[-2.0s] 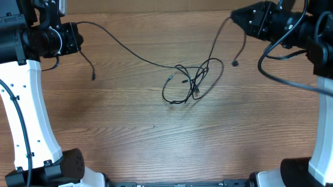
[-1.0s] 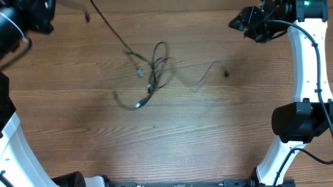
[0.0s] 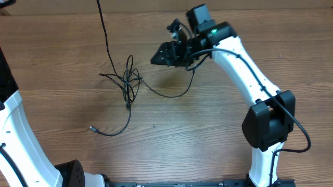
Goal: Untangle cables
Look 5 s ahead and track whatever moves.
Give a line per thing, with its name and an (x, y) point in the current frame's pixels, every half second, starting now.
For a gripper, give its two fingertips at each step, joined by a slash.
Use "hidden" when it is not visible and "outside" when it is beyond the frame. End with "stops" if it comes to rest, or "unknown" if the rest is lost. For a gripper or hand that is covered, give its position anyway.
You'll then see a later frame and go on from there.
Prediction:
black cable with dark plugs: (111, 55) (109, 53) (94, 49) (47, 66) (30, 103) (30, 105) (29, 100) stops
long black cable with silver plugs: (123, 98) (125, 99) (140, 97) (152, 98) (154, 100) stops
short thin black USB cable: (153, 86) (156, 87) (164, 89) (169, 89) stops
robot's left gripper: outside outside outside outside outside outside (13, 85)/(23, 64) (36, 45)/(55, 25) (153, 51)/(172, 46) (175, 83)/(188, 79) (173, 84)/(184, 82)
robot's right gripper: (153, 62)/(166, 63) (126, 71)/(139, 74) (184, 70)/(191, 73) (218, 66)/(226, 71) (211, 70)/(226, 78) (211, 72)/(226, 80) (209, 71)/(228, 81) (212, 57)/(233, 67) (233, 44)/(255, 57) (238, 47)/(260, 60) (238, 47)/(261, 60)

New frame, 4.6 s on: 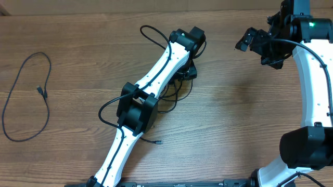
long black cable with silver plugs: (154, 100) (156, 98) (158, 97) (156, 86) (150, 65) (148, 59) (147, 60) (148, 61) (155, 52) (151, 43) (142, 38)
short thin black USB cable: (169, 89) (170, 89) (171, 89) (170, 85) (165, 75) (163, 69) (160, 71) (159, 76) (177, 71) (192, 66) (210, 66)
robot's left gripper: (173, 83)/(187, 80) (175, 86)/(183, 84) (174, 91)/(174, 91) (181, 37)/(181, 37) outside outside outside outside outside outside outside
robot's right gripper: (238, 47)/(260, 60) (238, 48)/(262, 60) (239, 50)/(262, 61) (237, 53)/(261, 65) (209, 51)/(225, 60) (185, 48)/(200, 56) (164, 47)/(174, 54) (148, 58)/(158, 64) (184, 69)/(189, 72) (213, 66)/(220, 70) (228, 72)/(228, 72)

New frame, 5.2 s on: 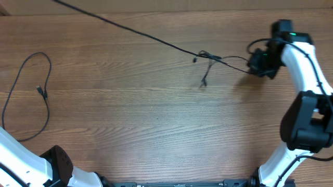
long black cable with silver plugs: (142, 34) (117, 59) (129, 79) (137, 84) (140, 80) (142, 79) (143, 79) (143, 74) (145, 64) (144, 54) (135, 45)
short thin black USB cable: (225, 64) (250, 73) (213, 78) (199, 80) (200, 79) (201, 79) (202, 80) (200, 79) (188, 74) (177, 69) (163, 63)
robot's left gripper: outside outside (47, 24)/(47, 23) (117, 45)/(130, 43) (168, 64)/(179, 64) (183, 79)/(187, 79) (169, 69)/(181, 69) (181, 77)/(183, 77) (173, 40)/(173, 40) (158, 36)/(158, 36) (133, 21)/(133, 21)
robot's right gripper: (251, 72)/(251, 72) (287, 76)/(287, 76) (227, 66)/(227, 66) (219, 59)/(219, 59) (224, 60)/(224, 60) (225, 60)/(225, 60) (224, 61)/(225, 61) (225, 61)/(225, 61) (221, 60)/(224, 62) (193, 61)/(205, 66) (183, 63)/(195, 66)

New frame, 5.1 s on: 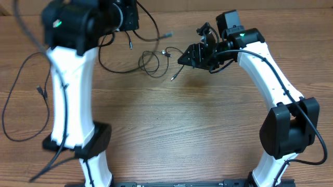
long black cable with silver plugs: (134, 44) (132, 33) (127, 35) (123, 37) (121, 39) (117, 52) (114, 73) (130, 70) (139, 75) (144, 76) (146, 76)
short thin black USB cable: (161, 62) (154, 59) (151, 62) (149, 65) (179, 62) (250, 60) (248, 75) (224, 73) stops
robot's left gripper: (132, 15)/(132, 15) outside outside outside (39, 4)/(39, 4) outside outside (84, 32)/(84, 32) (99, 45)/(100, 45) (126, 67)/(142, 69) (158, 60)/(171, 69)
robot's right gripper: (180, 62)/(191, 64) (153, 61)/(165, 65) (150, 60)/(161, 67) (145, 70)/(151, 74) (198, 58)/(198, 58) (302, 45)/(302, 45) (289, 45)/(289, 45) (243, 43)/(243, 43) (243, 46)/(243, 46) stops

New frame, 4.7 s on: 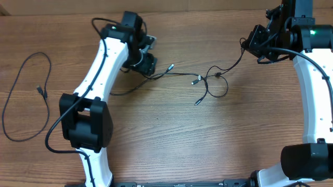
long black cable with silver plugs: (146, 76) (146, 76) (146, 75) (146, 75) (146, 75) (146, 75) (146, 75) (146, 75) (145, 75) (143, 72) (141, 52)
short thin black USB cable: (223, 72) (223, 72) (223, 72) (223, 72) (220, 72) (217, 72) (217, 73) (218, 73) (218, 73) (214, 71) (197, 69)
robot's left gripper: (139, 67)/(154, 72) (161, 60)/(173, 71) (153, 75)/(163, 86) (157, 85)/(157, 85) (119, 36)/(119, 37) (70, 31)/(71, 31) (131, 54)/(139, 56) (154, 71)/(161, 76) (147, 80)/(154, 85) (145, 82)/(145, 82) (132, 14)/(132, 14)
robot's right gripper: (243, 46)/(243, 46) (244, 48)/(244, 48) (244, 49)/(244, 49) (244, 49)/(244, 49) (238, 42)/(238, 42) (219, 45)/(219, 45) (214, 48)/(233, 59) (221, 53)/(240, 64) (221, 54)/(239, 63) (221, 54)/(239, 63) (217, 56)/(235, 65)

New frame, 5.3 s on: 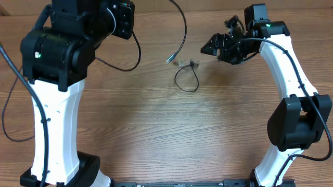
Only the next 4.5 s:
long black cable with silver plugs: (138, 41) (120, 35) (47, 55) (43, 77) (40, 81) stops
short thin black USB cable: (187, 74) (185, 86) (185, 86) (185, 86) (185, 86) (185, 86) (185, 86) (185, 86) (183, 87) (166, 78)
robot's left gripper: (126, 4)/(126, 4) (92, 0)/(92, 0) (16, 27)/(16, 26) outside/(17, 23) (70, 28)/(97, 12) (155, 47)/(181, 44) (181, 66)/(201, 70) (191, 85)/(205, 90) (188, 88)/(193, 90) (174, 83)/(175, 83)
robot's right gripper: (203, 51)/(217, 57) (202, 52)/(216, 60) (204, 57)/(219, 65) (205, 58)/(221, 66) (210, 56)/(227, 65) (233, 52)/(248, 64) (256, 54)/(270, 69) (256, 58)/(271, 72) stops

